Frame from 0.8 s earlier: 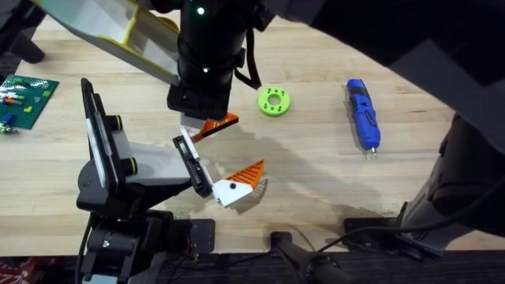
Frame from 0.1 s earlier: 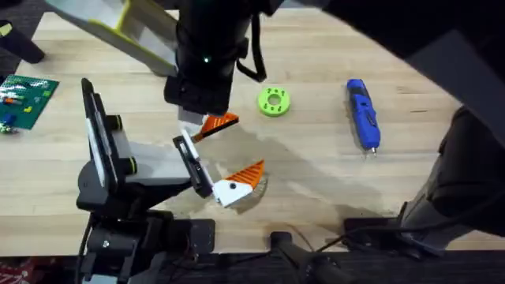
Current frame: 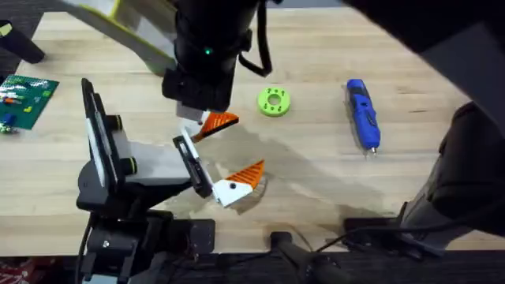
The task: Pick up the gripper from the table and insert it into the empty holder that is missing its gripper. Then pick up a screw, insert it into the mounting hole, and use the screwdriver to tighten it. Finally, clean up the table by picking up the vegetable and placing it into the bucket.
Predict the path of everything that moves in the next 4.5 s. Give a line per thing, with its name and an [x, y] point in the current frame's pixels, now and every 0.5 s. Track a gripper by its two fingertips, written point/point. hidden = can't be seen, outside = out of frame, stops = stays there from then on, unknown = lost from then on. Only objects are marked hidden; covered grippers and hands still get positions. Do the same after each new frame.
right gripper: [182, 62]/[191, 19] [188, 58]/[196, 16] [186, 66]/[193, 23] [184, 71]/[189, 28] [182, 72]/[187, 28] [178, 77]/[180, 34] [178, 78]/[179, 35] [176, 81]/[177, 38] stops

